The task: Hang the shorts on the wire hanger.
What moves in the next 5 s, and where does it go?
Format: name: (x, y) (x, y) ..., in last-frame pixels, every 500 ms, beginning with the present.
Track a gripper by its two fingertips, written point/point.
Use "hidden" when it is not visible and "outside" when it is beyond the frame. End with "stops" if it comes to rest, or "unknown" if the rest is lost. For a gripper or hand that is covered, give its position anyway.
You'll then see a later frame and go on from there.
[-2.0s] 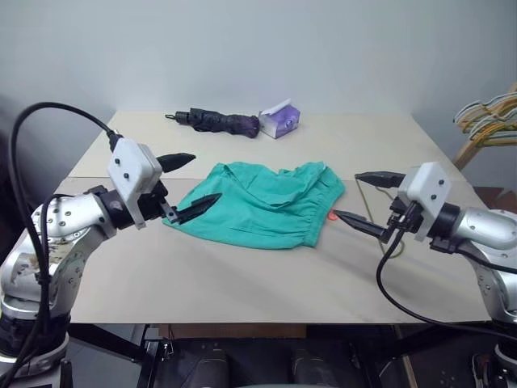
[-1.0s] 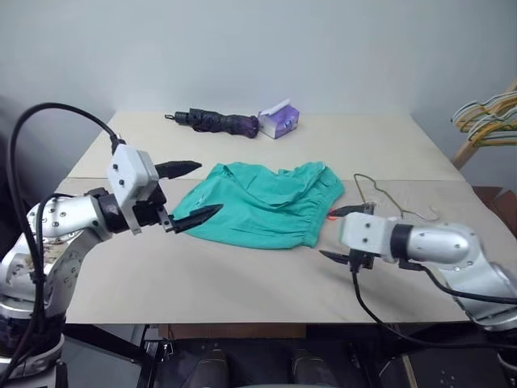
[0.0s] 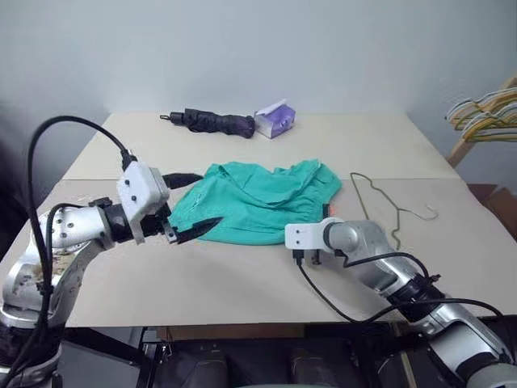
teal shorts: (255, 203) (259, 205) (263, 208) (267, 212) (272, 231) (263, 145) (258, 86) (258, 151) (260, 208) (248, 231) (250, 254)
olive green wire hanger: (385, 211) (385, 211) (385, 212) (384, 212) (379, 211) (386, 209) (388, 207) (380, 206) stops
left gripper: (204, 177)/(224, 217) (197, 200)/(209, 229) (198, 215)/(203, 228) (200, 225)/(201, 229) (180, 238)/(180, 242) (173, 114)/(174, 118) (174, 48)/(174, 52) (176, 159)/(176, 163) (180, 258)/(180, 262) (172, 312)/(172, 317) (188, 299)/(176, 331)
right gripper: (299, 236)/(299, 242) (309, 229)/(309, 233) (316, 221)/(316, 225) (322, 222)/(322, 226) (335, 250)/(335, 257) (328, 122)/(328, 127) (323, 60)/(323, 65) (325, 151)/(326, 156) (330, 236)/(330, 241) (324, 245)/(326, 251) (343, 251)/(348, 277)

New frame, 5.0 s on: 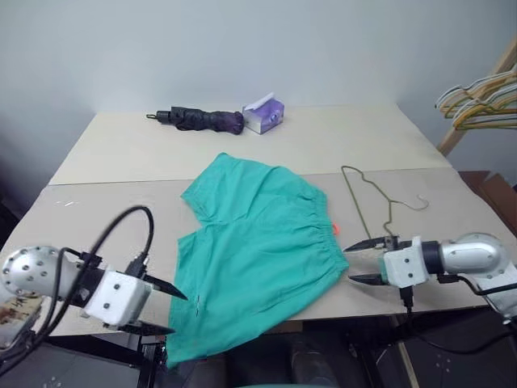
teal shorts: (250, 254) (251, 254) (248, 255) (243, 256) (240, 258) (233, 259) (223, 261) (221, 261) (221, 261) (221, 261) (230, 260)
olive green wire hanger: (377, 205) (377, 205) (373, 205) (367, 205) (368, 192) (326, 147) (301, 175) (287, 171) (283, 171) (273, 180) (284, 199)
left gripper: (188, 299)/(176, 331) (208, 195)/(210, 243) (219, 178)/(228, 223) (230, 167)/(242, 209) (234, 167)/(243, 209) (231, 150)/(242, 188) (233, 186)/(234, 217) (238, 206)/(239, 221) (233, 204)/(233, 208) (223, 207)/(223, 211) (229, 217)/(229, 221)
right gripper: (343, 251)/(348, 277) (383, 202)/(364, 231) (377, 217)/(367, 233) (368, 230)/(366, 234) (377, 218)/(376, 222) (376, 159)/(375, 163) (352, 168)/(351, 173) (341, 166)/(340, 171) (338, 165)/(338, 170) (342, 166)/(334, 205) (330, 188)/(327, 225)

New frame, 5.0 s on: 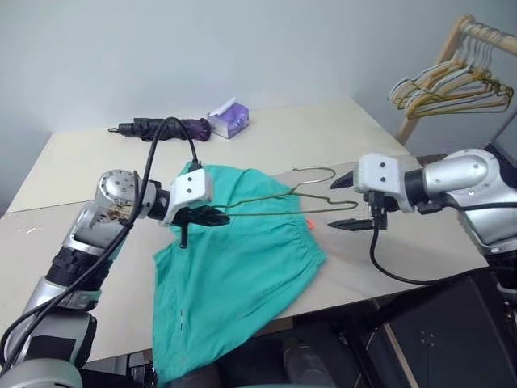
teal shorts: (230, 260) (237, 259) (242, 257) (247, 255) (249, 255) (249, 255) (248, 254) (248, 253) (245, 253) (248, 250) (254, 245)
olive green wire hanger: (284, 199) (284, 197) (308, 195) (365, 210) (389, 237) (393, 240) (382, 233) (371, 228) (353, 229) (341, 209) (344, 193)
left gripper: (229, 217)/(229, 221) (231, 217)/(231, 221) (219, 199)/(218, 222) (217, 167)/(223, 208) (222, 191)/(221, 233) (223, 193)/(221, 236) (223, 197)/(219, 240) (218, 196)/(215, 240) (216, 194)/(213, 238) stops
right gripper: (330, 188)/(327, 225) (326, 208)/(324, 218) (344, 222)/(343, 226) (377, 267)/(375, 271) (395, 289)/(393, 291) (394, 289)/(393, 292) (384, 281)/(382, 284) (375, 276)/(373, 278) (362, 276)/(361, 279) (351, 252)/(350, 255) (354, 237)/(352, 239)

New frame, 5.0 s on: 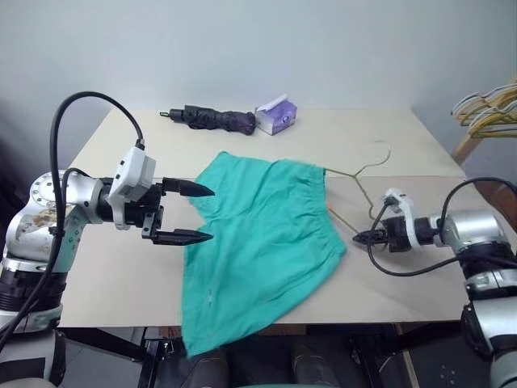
teal shorts: (254, 245) (248, 248) (240, 260) (232, 271) (229, 269) (225, 271) (222, 270) (220, 270) (224, 268) (235, 266) (242, 264)
olive green wire hanger: (344, 193) (309, 192) (282, 204) (275, 208) (280, 200) (271, 200) (264, 189) (264, 184) (258, 188) (251, 198) (256, 197)
left gripper: (215, 194)/(214, 237) (216, 178)/(212, 221) (218, 176)/(213, 212) (226, 203)/(219, 226) (226, 209)/(225, 212) (219, 212)/(218, 215) (214, 210)/(213, 214) (214, 208)/(214, 212) (209, 208)/(208, 211) (200, 207)/(199, 211) (200, 202)/(200, 205)
right gripper: (354, 237)/(352, 239) (344, 227)/(343, 231) (333, 225)/(331, 228) (326, 227)/(325, 231) (333, 229)/(331, 233) (356, 207)/(346, 246) (368, 229)/(350, 253) (303, 250)/(293, 260) (288, 249)/(286, 251) (303, 235)/(302, 238) (309, 227)/(308, 230)

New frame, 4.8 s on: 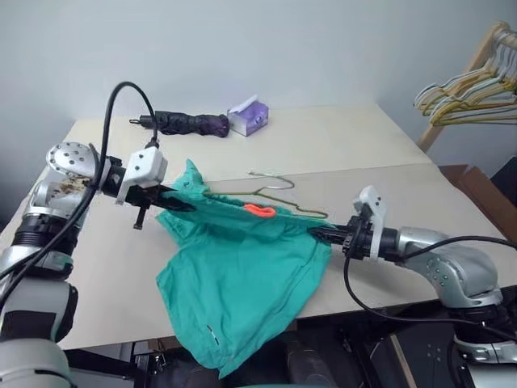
olive green wire hanger: (251, 201) (264, 191) (262, 188) (259, 191) (260, 196) (263, 214) (266, 227) (273, 241) (278, 252) stops
left gripper: (196, 207)/(195, 210) (207, 194)/(206, 197) (201, 197)/(200, 200) (200, 202)/(199, 205) (204, 197)/(203, 200) (199, 194)/(198, 197) (199, 197)/(199, 204) (194, 211)/(194, 232) (195, 227)/(191, 260) (229, 226)/(227, 256) (239, 226)/(236, 256)
right gripper: (308, 229)/(307, 232) (310, 225)/(309, 228) (310, 219)/(309, 221) (312, 219)/(311, 222) (309, 229)/(308, 232) (308, 231)/(307, 234) (314, 230)/(313, 233) (319, 232)/(319, 236) (324, 234)/(323, 238) stops

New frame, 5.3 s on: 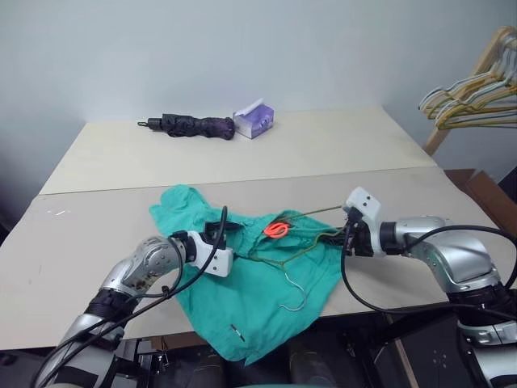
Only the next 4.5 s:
olive green wire hanger: (274, 250) (275, 251) (278, 251) (275, 249) (276, 248) (274, 243) (271, 237) (271, 234) (271, 232) (270, 228)
left gripper: (244, 226)/(241, 255) (245, 223)/(241, 254) (243, 221)/(243, 253) (245, 224)/(245, 254) (243, 226)/(245, 254) (245, 224)/(245, 253) (250, 206)/(243, 239) (251, 214)/(243, 236) (243, 219)/(239, 229) (237, 216)/(235, 223)
right gripper: (321, 236)/(320, 240) (334, 226)/(313, 251) (372, 235)/(355, 263) (310, 224)/(306, 257) (295, 241)/(299, 259) (294, 244)/(295, 248) (295, 238)/(296, 243) (294, 237)/(296, 242) (296, 237)/(297, 242) (314, 207)/(313, 230)

